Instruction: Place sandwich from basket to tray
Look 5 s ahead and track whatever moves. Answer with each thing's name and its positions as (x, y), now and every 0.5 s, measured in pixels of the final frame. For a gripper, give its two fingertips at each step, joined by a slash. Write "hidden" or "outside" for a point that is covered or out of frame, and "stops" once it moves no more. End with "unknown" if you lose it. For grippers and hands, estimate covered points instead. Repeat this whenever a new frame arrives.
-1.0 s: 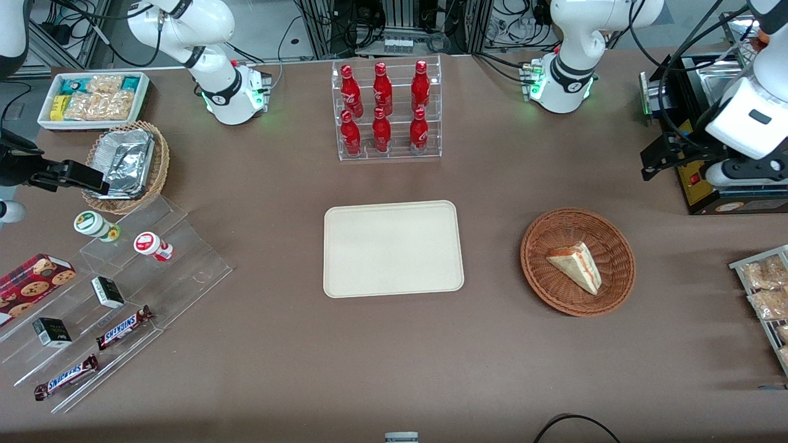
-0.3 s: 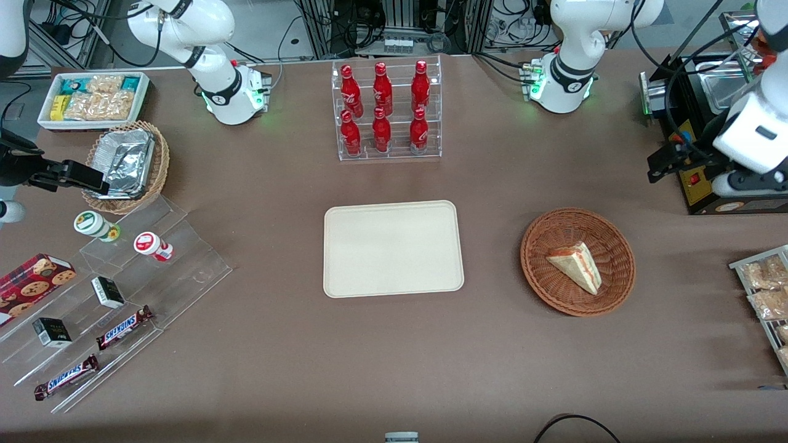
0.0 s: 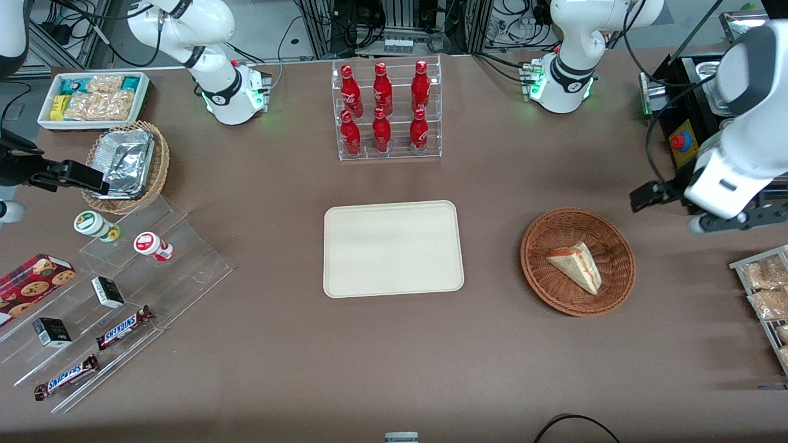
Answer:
triangular sandwich: (576, 266) (576, 266) (576, 266) (576, 266) (576, 266) (575, 265) (568, 261) (487, 255) (432, 252) (394, 250) (392, 249)
gripper: (636, 207)/(681, 201) (606, 245)/(638, 228) (578, 263)/(603, 243) (571, 263)/(595, 244) (568, 265)/(591, 246) (573, 260)/(581, 254) (571, 251)/(576, 248) (479, 232)/(485, 230) (417, 229)/(422, 228) (387, 232)/(393, 232) (389, 238)/(395, 238)

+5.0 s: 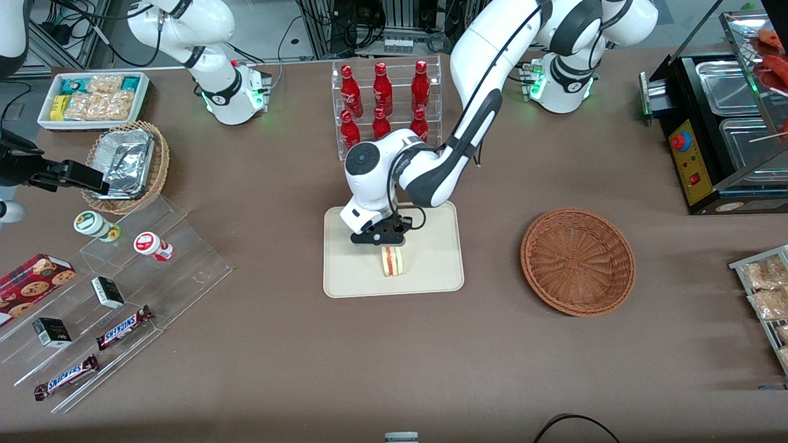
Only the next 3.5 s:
gripper: (388, 238)/(395, 238) (375, 238)/(403, 238) (382, 240)/(418, 234) (447, 222)/(490, 211) (557, 190)/(605, 184) (624, 186)/(674, 183) (658, 186)/(709, 184) (668, 184)/(720, 183)

